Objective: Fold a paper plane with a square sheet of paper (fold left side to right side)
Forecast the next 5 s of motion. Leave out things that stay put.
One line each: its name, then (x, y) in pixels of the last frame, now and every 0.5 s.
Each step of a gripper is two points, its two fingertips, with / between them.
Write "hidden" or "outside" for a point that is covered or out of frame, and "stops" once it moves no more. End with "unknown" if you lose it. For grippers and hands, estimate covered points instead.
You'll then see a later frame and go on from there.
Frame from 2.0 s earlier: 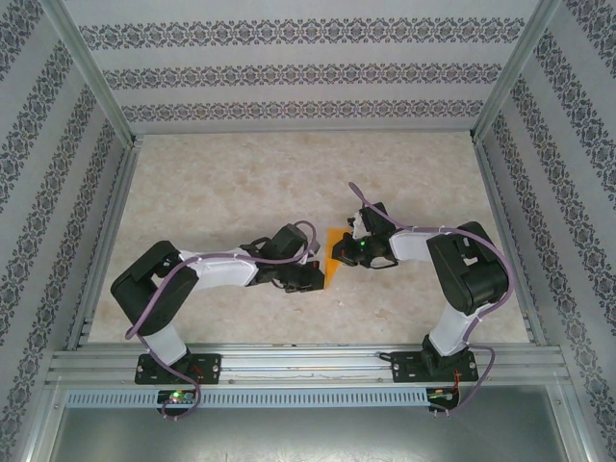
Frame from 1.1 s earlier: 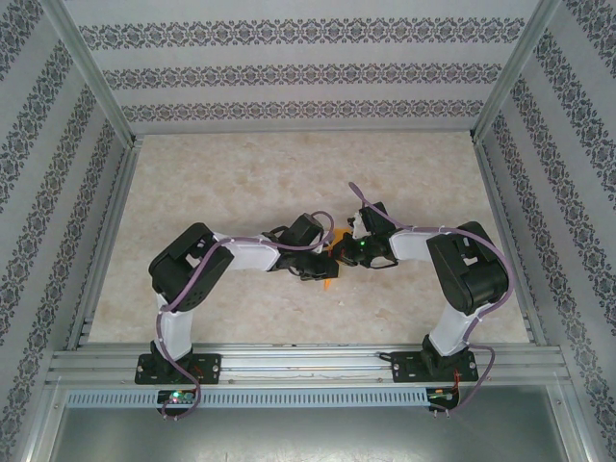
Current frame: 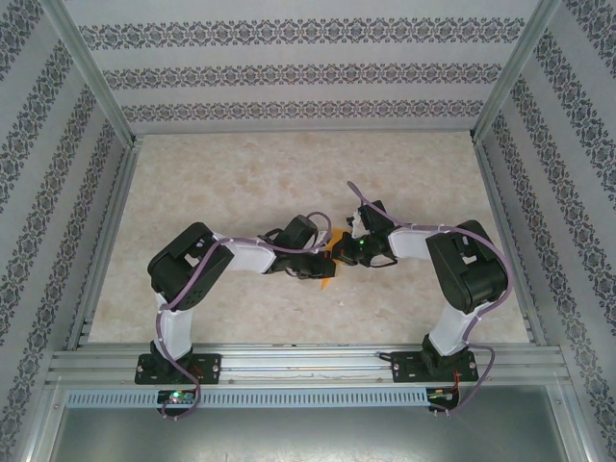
robot's left gripper: (335, 275)/(335, 275) (329, 283)/(329, 283) (316, 293)/(316, 293) (328, 279)/(329, 279) (328, 274)/(328, 274) stops
robot's right gripper: (333, 258)/(333, 258) (333, 258)/(333, 259) (332, 259)/(332, 259) (331, 259)/(331, 259) (330, 258)/(331, 258) (337, 245)/(337, 245) (335, 256)/(335, 256) (336, 252)/(336, 252) (347, 239)/(347, 239) (349, 233)/(349, 233) (361, 222)/(361, 222)

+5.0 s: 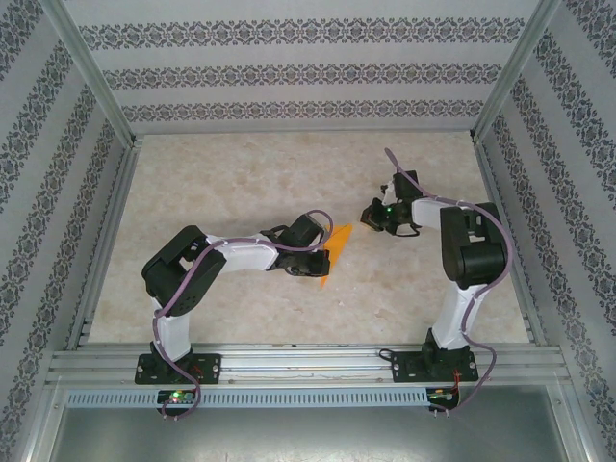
robot's left gripper: (325, 273)/(326, 273) (325, 273)/(326, 273) (324, 273)/(324, 273) (334, 269)/(334, 269) (338, 263)/(338, 263) (338, 264)/(339, 264) (335, 266)/(335, 267) (326, 272)/(326, 272) (319, 274)/(319, 274) (306, 284)/(307, 285) (281, 243)/(293, 247)
robot's right gripper: (362, 221)/(362, 221) (343, 230)/(343, 230) (340, 235)/(340, 235) (340, 236)/(340, 236) (340, 236)/(340, 236) (340, 236)/(340, 236) (341, 236)/(341, 236) (341, 236)/(341, 236) (340, 236)/(341, 236) (343, 234)/(343, 234) (339, 208)/(357, 213)

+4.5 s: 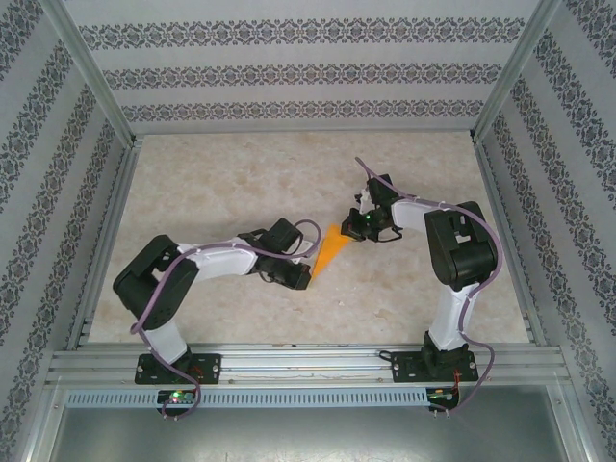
orange paper plane: (331, 247) (331, 247) (331, 247) (331, 247) (331, 247) (331, 248) (328, 244) (323, 237) (318, 230) (292, 239) (285, 250)
robot's left gripper: (306, 284)/(307, 285) (282, 244)/(293, 248) (244, 229)/(268, 233) (235, 235)/(262, 238) (233, 236)/(260, 240) (231, 236)/(259, 240) (230, 240)/(258, 244) (223, 237)/(250, 232) (218, 238)/(244, 230) (223, 239)/(246, 230) (224, 240)/(246, 231)
robot's right gripper: (342, 234)/(342, 234) (340, 208)/(357, 213) (319, 219)/(343, 226) (321, 235)/(337, 239) (323, 240)/(334, 242) (326, 243)/(329, 244) (333, 238)/(333, 238) (345, 222)/(346, 222) (345, 220)/(346, 220) (296, 235)/(296, 235) (295, 250)/(295, 250)

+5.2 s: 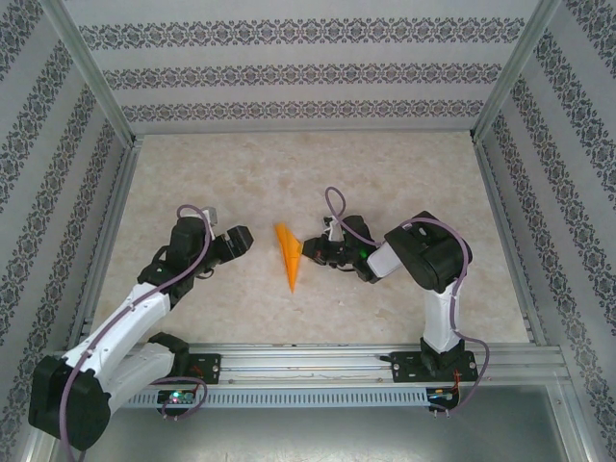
robot's right gripper: (299, 250)/(299, 250) (301, 248)/(301, 248) (302, 250)/(306, 252) (309, 246)/(321, 248) (294, 262)/(310, 261) (290, 263)/(305, 261) (287, 264)/(301, 262) (290, 264)/(301, 262) (292, 264)/(299, 262) (293, 266)/(298, 264) (292, 268)/(296, 267)

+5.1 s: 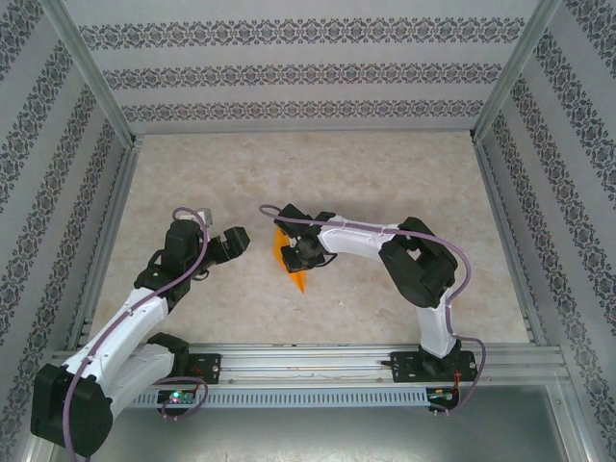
orange paper plane: (291, 256) (293, 256) (297, 242) (310, 218) (318, 206) stops
robot's right gripper: (293, 268)/(296, 267) (297, 266)/(300, 266) (303, 251)/(303, 251) (319, 203)/(319, 203) (321, 216)/(322, 216) (320, 218)/(323, 218) (315, 219)/(327, 219) (314, 218)/(327, 218) (314, 217)/(328, 217) (313, 216)/(328, 216) (310, 213)/(326, 213)

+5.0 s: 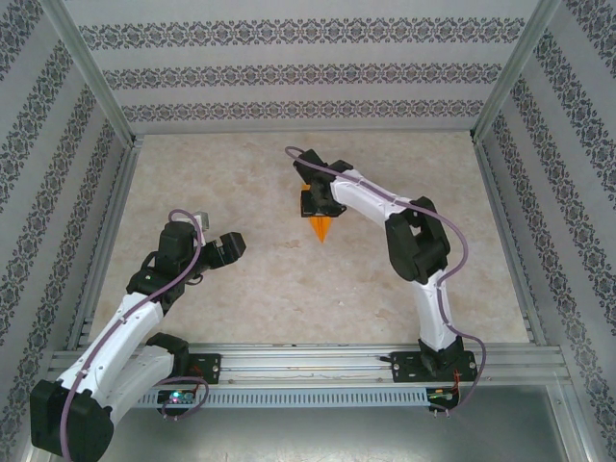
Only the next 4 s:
robot's left gripper: (215, 248)/(241, 241) (204, 241)/(233, 233) (192, 238)/(223, 228) (189, 239)/(220, 227) (185, 237)/(216, 225) (177, 235)/(211, 225) (168, 235)/(203, 230) (185, 223)/(218, 225) (184, 216)/(216, 217)
robot's right gripper: (310, 213)/(326, 213) (324, 199)/(350, 196) (379, 214)/(417, 215) (405, 223)/(441, 227) (409, 220)/(444, 224) (397, 218)/(429, 218) (397, 210)/(429, 210) stops

